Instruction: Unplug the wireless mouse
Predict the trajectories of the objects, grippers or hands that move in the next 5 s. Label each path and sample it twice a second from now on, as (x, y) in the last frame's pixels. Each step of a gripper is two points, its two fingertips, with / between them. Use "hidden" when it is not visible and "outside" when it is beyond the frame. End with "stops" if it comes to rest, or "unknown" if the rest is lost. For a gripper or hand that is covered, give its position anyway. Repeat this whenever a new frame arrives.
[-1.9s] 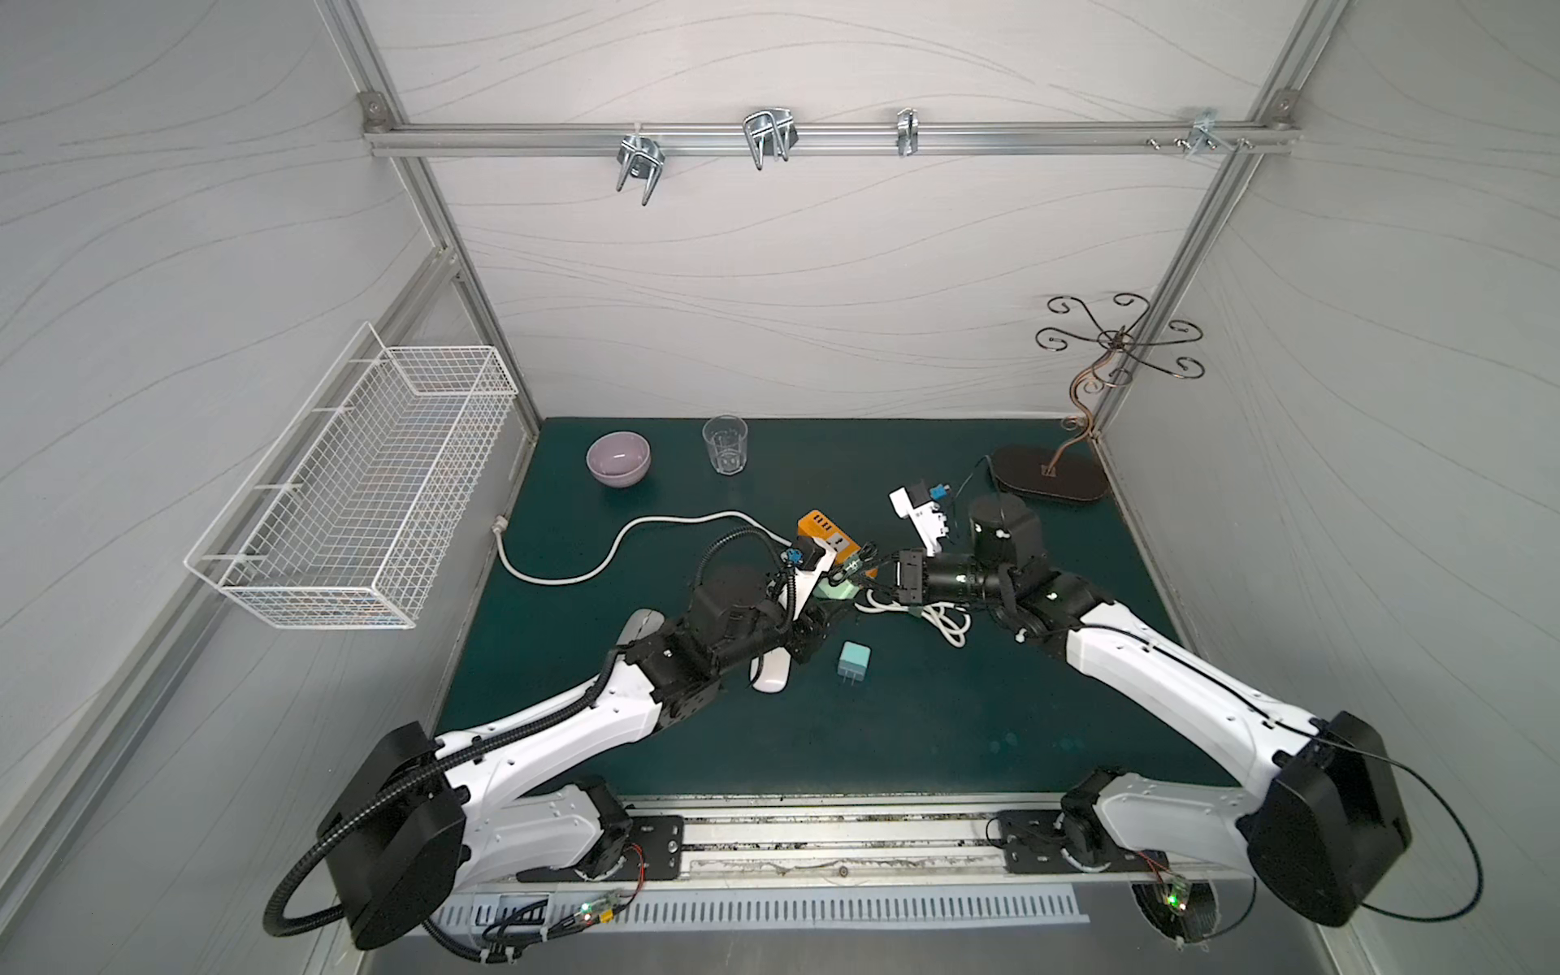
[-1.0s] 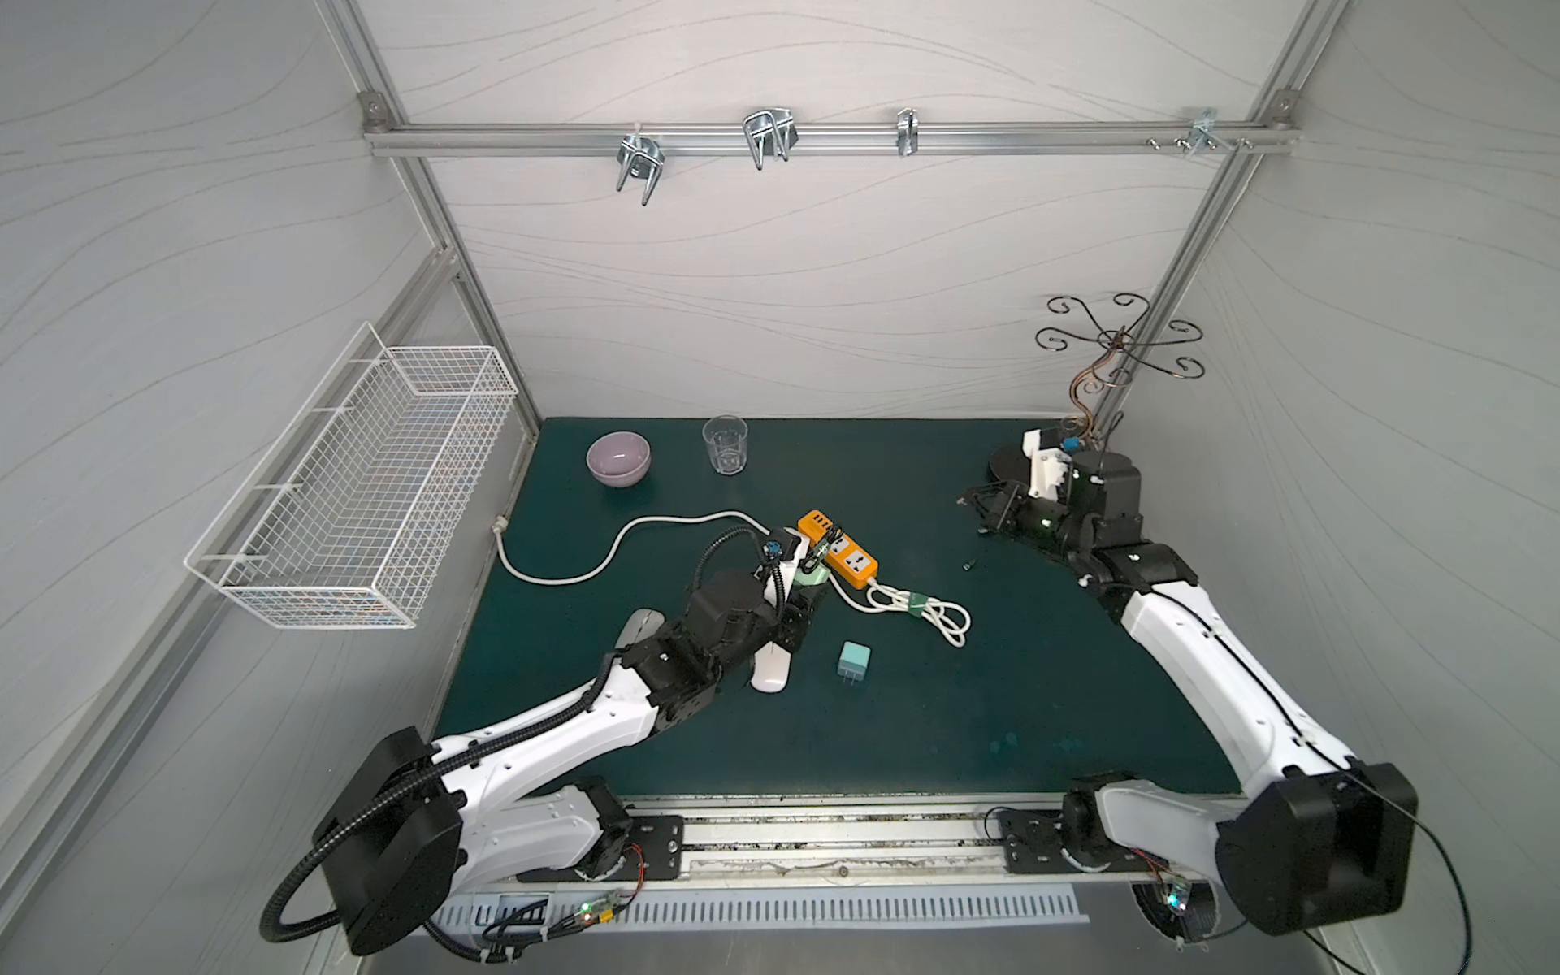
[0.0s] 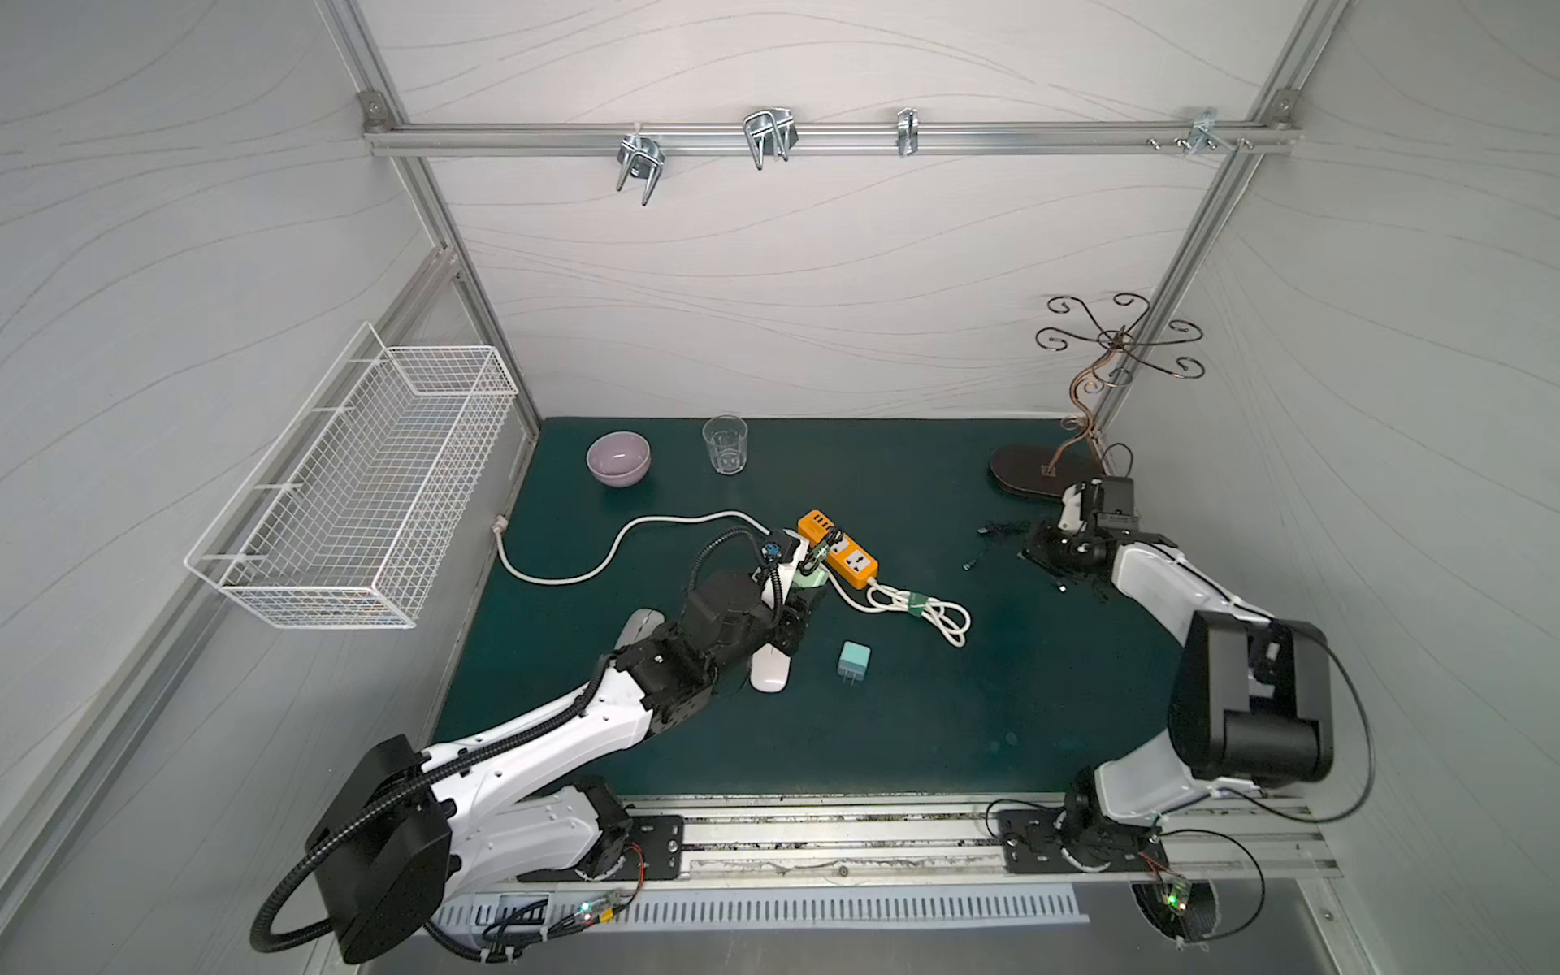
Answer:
black usb cable: (812, 558) (812, 558) (817, 561) (838, 578) (840, 576) (836, 568) (831, 563) (827, 561) (836, 555) (852, 547) (900, 513)
left gripper: (795, 575)/(819, 587) (792, 578)/(817, 590) (795, 580)/(819, 592) (817, 592)/(838, 609) (817, 591)/(838, 608) (812, 585)/(834, 600) (804, 580)/(829, 595) (802, 580)/(827, 593) (810, 572)/(834, 586) (821, 570)/(846, 585) (824, 584)/(848, 601)
right gripper: (1019, 556)/(1024, 544) (975, 573)/(982, 534) (973, 570)/(982, 534) (946, 553)/(951, 536) (876, 572)/(879, 555) (843, 580)/(846, 561) (826, 570)/(831, 553) (822, 568)/(827, 551) (831, 560)/(836, 545) (845, 550)/(850, 538) (885, 513)/(894, 499)

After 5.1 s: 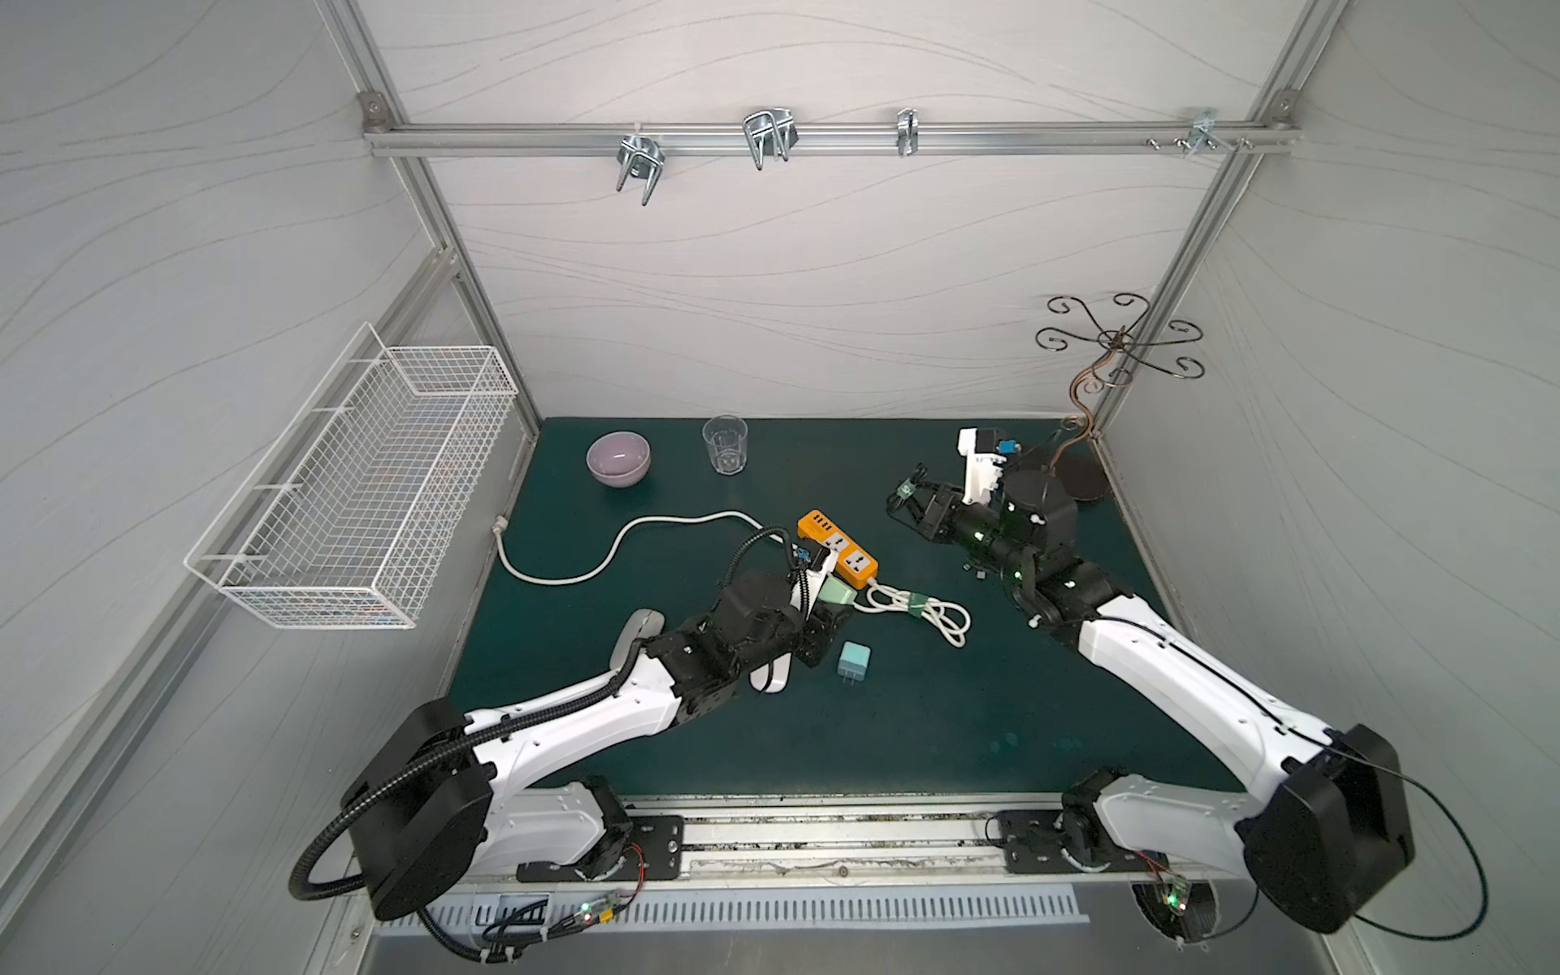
light green charger cube: (836, 590) (829, 590) (826, 587) (826, 590) (831, 598) (835, 606) (845, 617) (880, 646) (907, 656) hidden hidden
black usb cable: (912, 505) (994, 529) (1014, 585) stops
left gripper: (824, 587)/(848, 604) (817, 587)/(841, 602) (814, 585)/(838, 602) (814, 587)/(838, 602) (819, 595)/(842, 611) (823, 603)/(845, 619) (834, 614)/(855, 632) (870, 639)/(890, 661) (900, 649)/(912, 671) (908, 658)/(918, 683) (911, 662)/(923, 692)
right gripper: (895, 505)/(904, 490) (990, 522)/(1002, 507) (1021, 604)/(1031, 590) (1038, 602)/(1051, 587) (1047, 599)/(1060, 583) (1056, 597)/(1070, 579) (1060, 589)/(1076, 570) (1043, 563)/(1068, 544) stops

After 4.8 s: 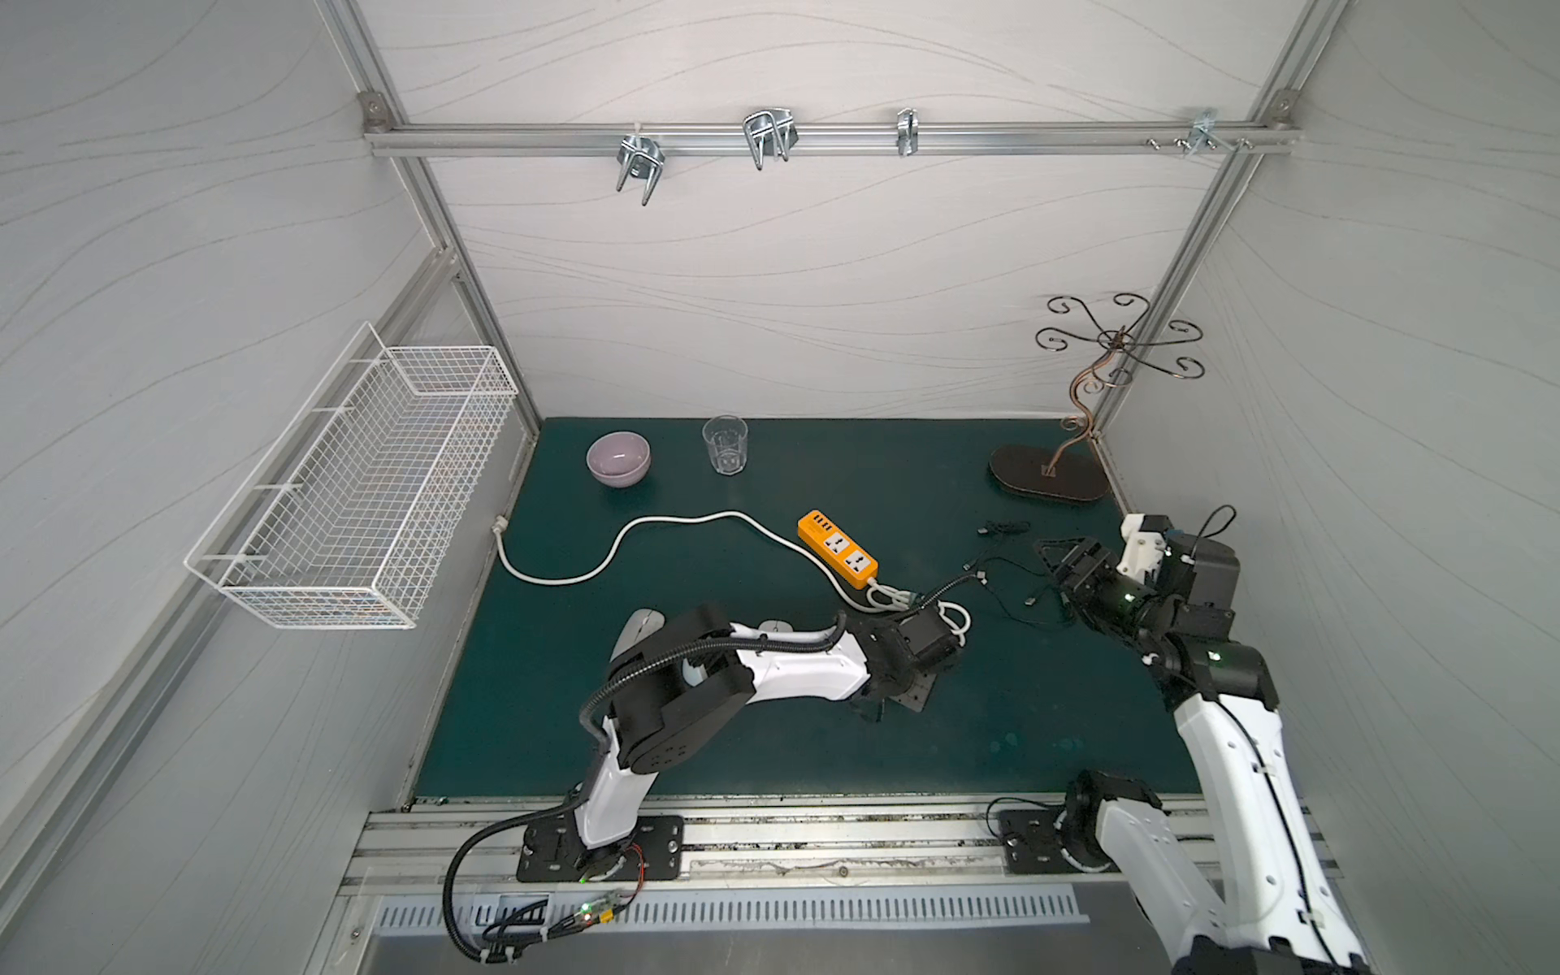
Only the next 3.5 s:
left gripper: (912, 663)/(921, 690) (910, 661)/(925, 695) (820, 619)/(840, 645) (672, 553)/(698, 562) (637, 555)/(661, 566) (632, 557)/(654, 573) (646, 568)/(668, 580) (648, 563)/(670, 578)
right gripper: (1043, 561)/(1068, 541) (1040, 561)/(1064, 541) (1014, 566)/(1033, 547) (974, 575)/(986, 557) (977, 580)/(987, 564) (980, 582)/(989, 565) (970, 561)/(980, 539) (968, 563)/(977, 541)

